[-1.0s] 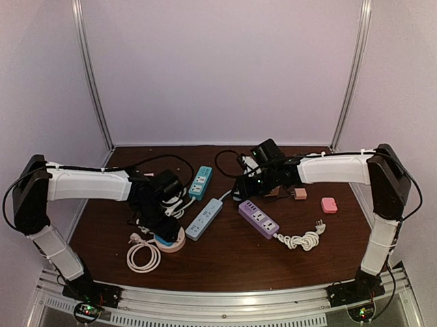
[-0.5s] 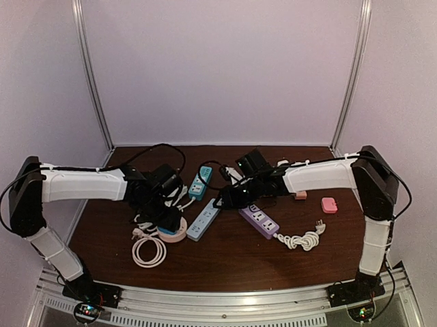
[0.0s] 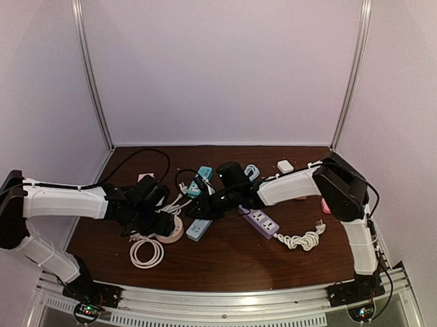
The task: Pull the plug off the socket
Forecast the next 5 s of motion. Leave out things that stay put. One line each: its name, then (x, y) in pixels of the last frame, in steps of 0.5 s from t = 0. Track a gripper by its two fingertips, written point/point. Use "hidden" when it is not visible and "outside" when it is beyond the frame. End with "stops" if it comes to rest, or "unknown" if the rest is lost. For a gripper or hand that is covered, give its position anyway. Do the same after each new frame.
blue plug adapter: (164, 222) hidden hidden (163, 223) (161, 223) (160, 224) (160, 225) (159, 225) (155, 215) (147, 206) hidden
robot's left gripper: (156, 222)/(173, 227) (158, 223)/(175, 227) (157, 222)/(174, 227) (156, 219)/(174, 223) (151, 220)/(169, 224) (150, 223)/(168, 226) (152, 224)/(170, 227) (149, 224)/(166, 227) (146, 211)/(163, 212) (135, 208)/(153, 207) (116, 202)/(135, 197)
robot's right gripper: (186, 215)/(190, 216) (177, 221)/(179, 222) (171, 224)/(172, 225) (170, 225)/(170, 225) (170, 226)/(170, 226) (171, 226)/(171, 226) (171, 228)/(172, 228) (169, 230)/(169, 230) (168, 232)/(168, 232) (168, 230)/(169, 230) (169, 198)/(179, 198)

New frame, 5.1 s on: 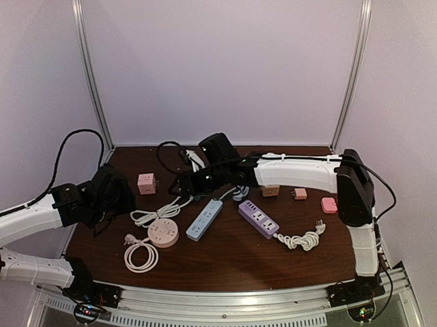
blue plug adapter: hidden (118, 209) (122, 219) (123, 216) stops
robot's left gripper: (115, 202)/(133, 197) (108, 208)/(124, 200) (114, 220)/(129, 212) (116, 217)/(131, 209) (114, 215)/(134, 206) (112, 183)/(134, 175) (119, 155)/(144, 155) (111, 163)/(137, 166) (96, 172)/(121, 172) (99, 178)/(123, 181) (98, 178)/(122, 181)
robot's right gripper: (170, 192)/(182, 192) (193, 190)/(215, 187) (213, 186)/(235, 184) (226, 183)/(248, 182) (231, 180)/(254, 179) (249, 176)/(273, 175) (294, 166)/(319, 167) (339, 177)/(362, 182) (330, 178)/(353, 179) stops

